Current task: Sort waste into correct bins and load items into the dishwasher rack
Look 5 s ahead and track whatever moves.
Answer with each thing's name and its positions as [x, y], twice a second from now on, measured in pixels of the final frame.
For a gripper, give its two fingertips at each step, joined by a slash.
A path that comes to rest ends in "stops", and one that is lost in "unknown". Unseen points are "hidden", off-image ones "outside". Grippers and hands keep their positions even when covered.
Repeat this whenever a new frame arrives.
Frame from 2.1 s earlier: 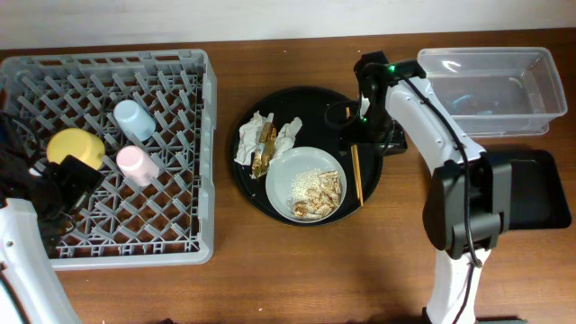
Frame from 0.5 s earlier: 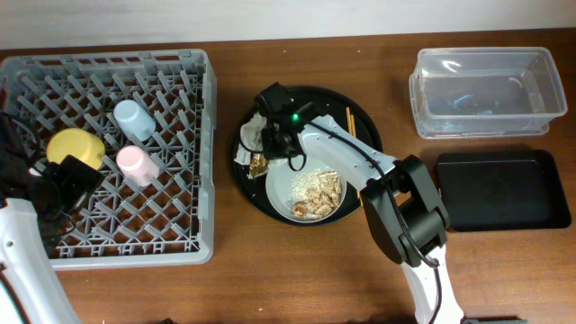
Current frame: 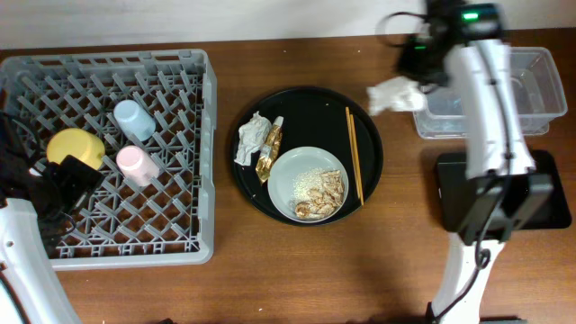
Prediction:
crumpled white napkin: [396, 95] [504, 119] [461, 100] [452, 96] stops
crumpled white napkin: [251, 138] [251, 138] [251, 138] [251, 139] [251, 140] [256, 140] [257, 140] [257, 140] [257, 143] [255, 143] [407, 80]
gold wrapper: [269, 149] [269, 149] [269, 149] [269, 149] [269, 149] [282, 139] [421, 88] [453, 91] stops
robot's right gripper: [408, 75]/[408, 75] [527, 105]/[527, 105] [475, 44]/[497, 61] [314, 74]/[345, 78] [255, 125]/[281, 125] [277, 139]/[281, 139] [440, 57]/[442, 59] [448, 58]/[482, 84] [253, 131]/[288, 117] [256, 143]/[263, 139] [416, 38]/[417, 38]

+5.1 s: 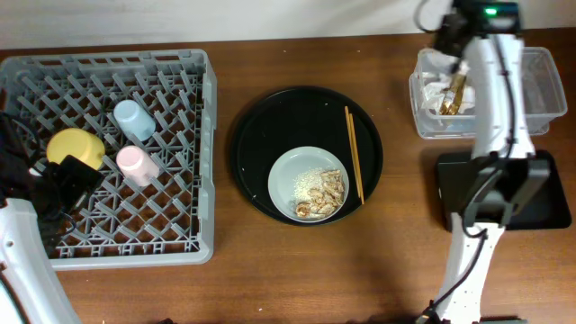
crumpled white napkin: [445, 65] [474, 94] stops
robot's left gripper: [59, 237]/[95, 187] [59, 237]/[95, 187] [59, 237]/[95, 187] [59, 237]/[95, 187] [59, 237]/[95, 187] [59, 237]/[95, 187] [59, 237]/[95, 187] [169, 195]/[212, 170] [269, 179]/[310, 182] [181, 175]/[224, 164] [103, 188]/[148, 163]
robot's right gripper: [455, 43]/[465, 45] [452, 74]/[493, 92] [465, 125]/[515, 151] [349, 177]/[358, 177] [336, 179]/[336, 179] [347, 173]/[347, 173] [449, 145]/[493, 171] [473, 149]/[517, 178] [474, 149]/[518, 178] [474, 149]/[518, 178] [467, 133]/[508, 163]

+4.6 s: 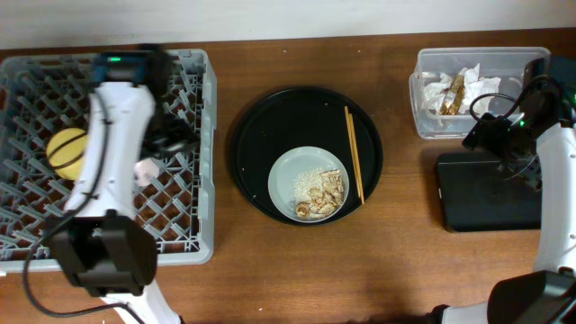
pale grey plate: [308, 184] [308, 184] [308, 184] [308, 184] [313, 180] [347, 176] [420, 172] [472, 165] [484, 162] stops
rice and food scraps: [319, 193] [319, 193] [319, 193] [319, 193] [325, 188] [358, 184] [422, 184] [470, 181] [496, 177] [493, 188] [487, 192]
robot's left gripper: [142, 178]/[187, 158] [103, 188]/[148, 163] stops
robot's right gripper: [473, 149]/[518, 178] [426, 123]/[457, 155] [259, 179]/[288, 172] [260, 187]/[273, 184] [271, 184]/[271, 184] [302, 178]/[302, 178] [377, 163]/[377, 163] [457, 141]/[458, 141] [462, 125]/[462, 125] [470, 128]/[471, 128] [483, 126]/[483, 126]

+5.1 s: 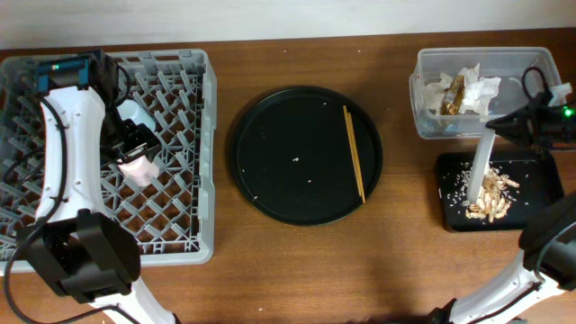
pale grey plate: [481, 165] [494, 171] [489, 170] [406, 144] [310, 153] [303, 158] [301, 159] [301, 159] [301, 161] [301, 163] [262, 139]
robot's left gripper: [103, 188]/[148, 163] [103, 189]/[148, 163] [103, 188]/[148, 163] [103, 189]/[148, 163] [103, 188]/[148, 163] [103, 188]/[148, 163] [104, 188]/[149, 163] [234, 163]/[277, 153] [253, 157]/[284, 151] [263, 171]/[280, 167] [243, 149]/[243, 149]
robot's right gripper: [488, 126]/[488, 126] [514, 130]/[514, 130] [509, 134]/[509, 134] [364, 117]/[365, 117] [269, 155]/[273, 155] [260, 155]/[306, 147] [398, 74]/[450, 83] stops

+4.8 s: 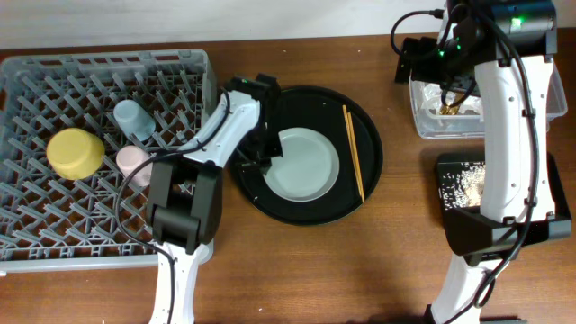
pale grey plate: [301, 164] [204, 102] [164, 79] [166, 89] [163, 92] [161, 93] stops
robot's left gripper: [264, 174]/[264, 174] [179, 104]/[179, 104] [120, 89]/[120, 89] [129, 96]/[132, 95] [150, 80]/[152, 80] [191, 89]/[191, 89] [197, 100]/[197, 100] [200, 100]/[200, 100] [195, 108]/[199, 107] [117, 80]/[155, 58] [103, 97]/[130, 77]

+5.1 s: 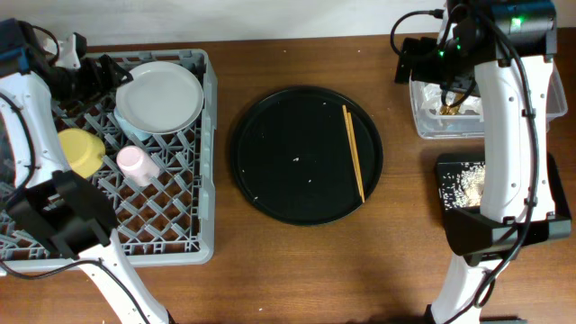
pale grey plate: [159, 97] [160, 96] [149, 79] [156, 73] [170, 78] [185, 87] [184, 83] stops
robot's left gripper: [105, 97]/[132, 78] [120, 106]/[131, 99] [112, 92]/[112, 92] [135, 67]/[135, 67] [124, 75]/[124, 75] [141, 73]/[185, 75] [81, 93]/[147, 73] outside/[20, 110] outside/[14, 121] stops
robot's right gripper: [401, 74]/[452, 83] [401, 74]/[453, 83] [401, 74]/[453, 83] [401, 74]/[452, 83] [401, 74]/[452, 83] [401, 74]/[452, 83] [401, 74]/[452, 83] [401, 74]/[452, 83] [391, 73]/[440, 86] [350, 119]/[381, 120] [358, 167]/[374, 167]

